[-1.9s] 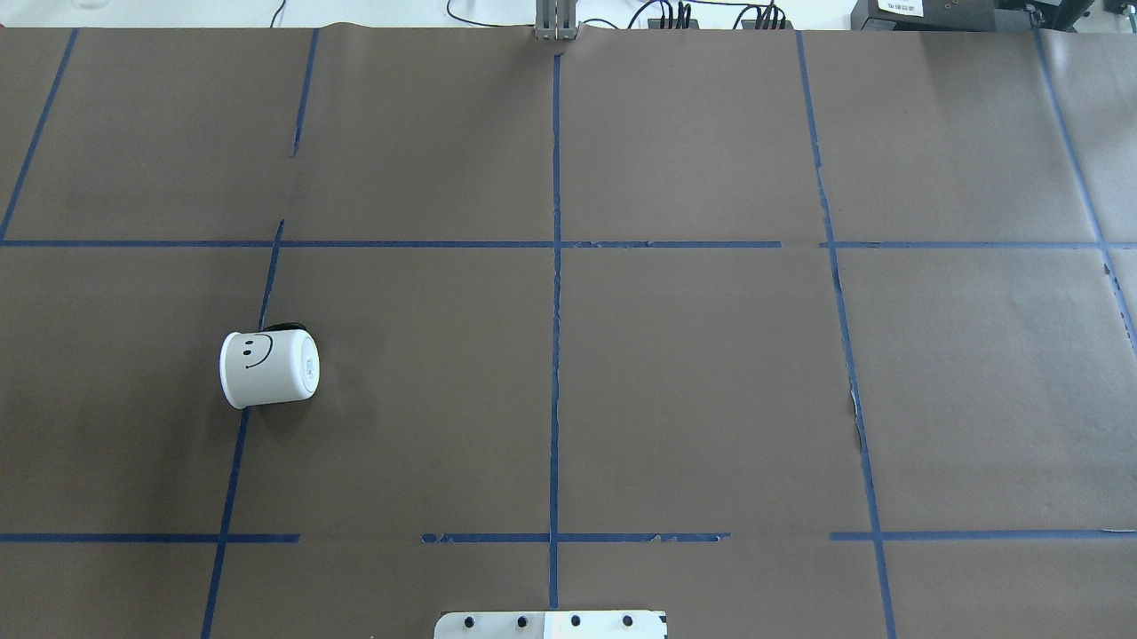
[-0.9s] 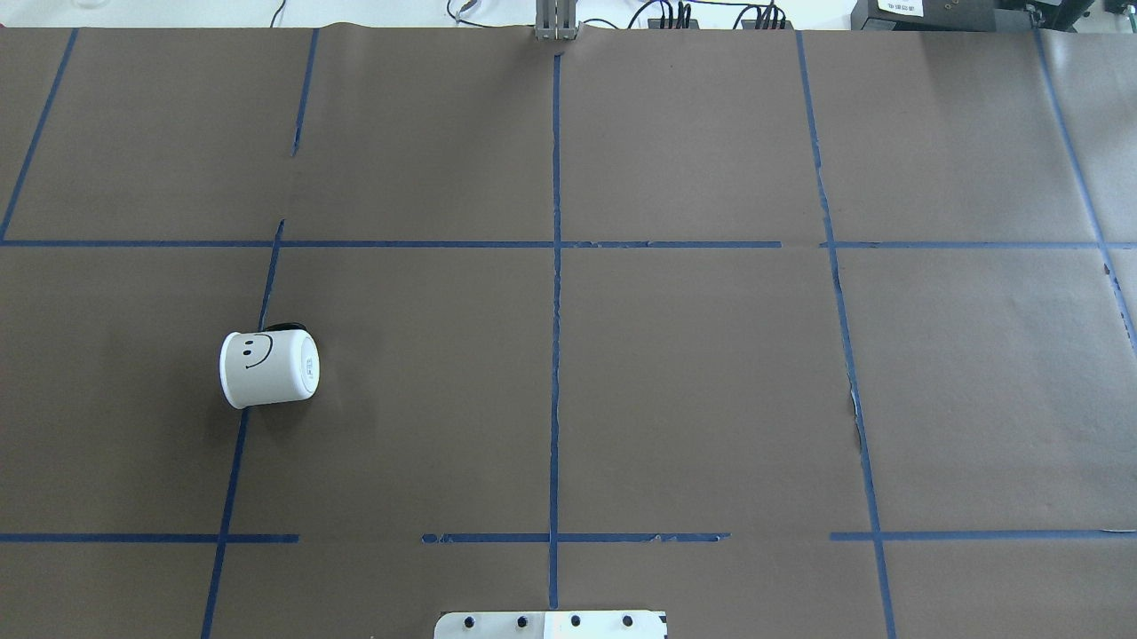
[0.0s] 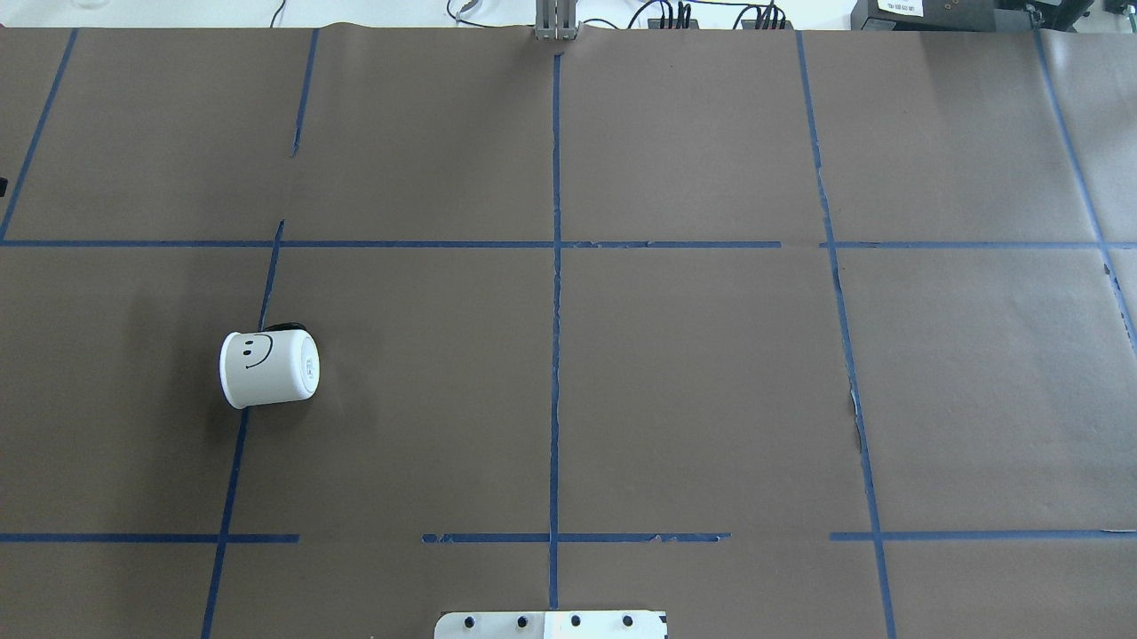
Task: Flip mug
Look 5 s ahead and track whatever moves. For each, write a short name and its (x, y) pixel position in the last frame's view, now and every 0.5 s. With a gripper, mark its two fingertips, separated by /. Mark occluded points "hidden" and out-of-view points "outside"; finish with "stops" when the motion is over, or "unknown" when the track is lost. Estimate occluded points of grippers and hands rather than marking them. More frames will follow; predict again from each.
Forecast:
white smiley mug: (270, 367) (270, 367) (270, 367) (270, 367) (270, 367) (270, 367) (270, 367) (271, 366) (278, 379) (300, 377) (373, 328)
robot's left gripper: outside (21, 230)/(64, 225) (76, 281)/(106, 258) (150, 315)/(171, 281) (202, 336)/(214, 297) (235, 349)/(244, 310) (247, 359)/(258, 321) (260, 356)/(268, 331) (277, 362)/(278, 359) (295, 363)/(296, 360) (391, 294)/(393, 291)

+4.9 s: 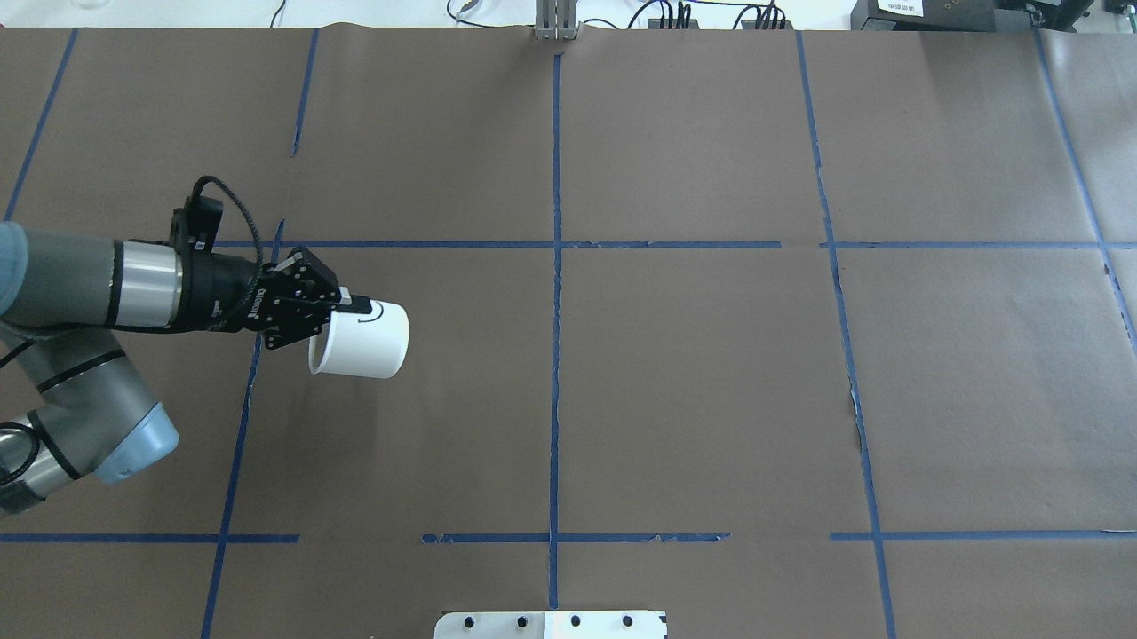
white smiley mug: (359, 337) (420, 296) (479, 260) (519, 261) (539, 282) (540, 291) (542, 297) (545, 302) stops
robot's left gripper: (368, 309)/(370, 306) (454, 252)/(457, 250) (508, 237)/(512, 236) (551, 249)/(555, 248) (570, 278)/(575, 278) (569, 291)/(573, 292) (567, 295)/(571, 296) (571, 303)/(576, 303) (560, 310)/(596, 315) (548, 299)/(615, 308) (538, 254)/(611, 269)

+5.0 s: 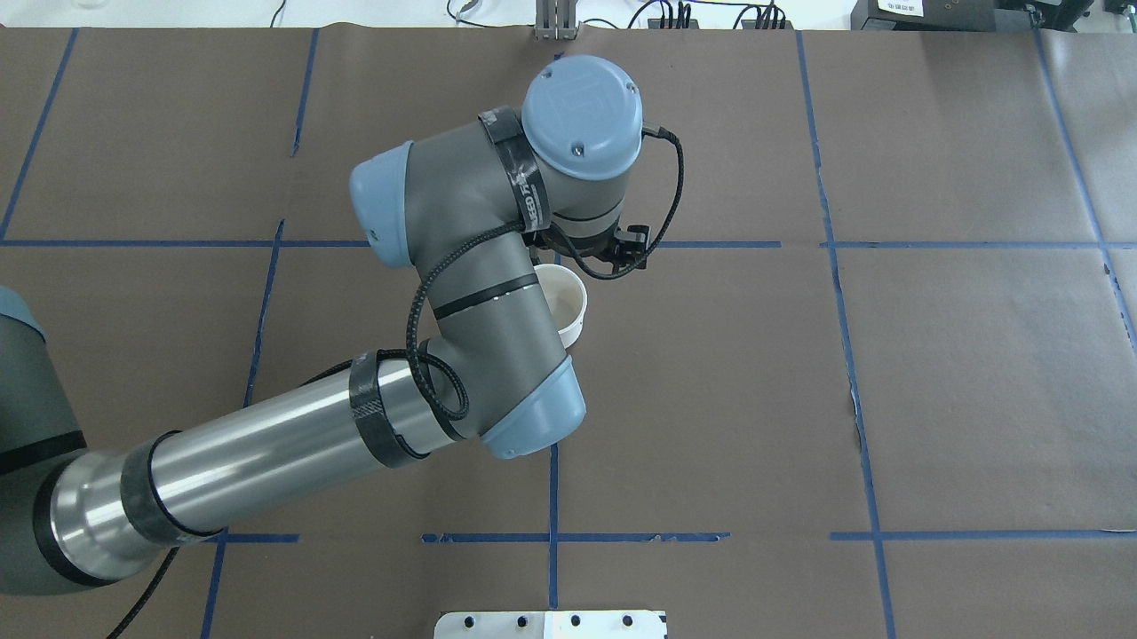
robot's left gripper: (537, 250)/(610, 266) (455, 170)/(530, 197) (352, 144)/(423, 175) (223, 125)/(293, 153) (21, 119)/(91, 150) outside outside outside outside outside outside

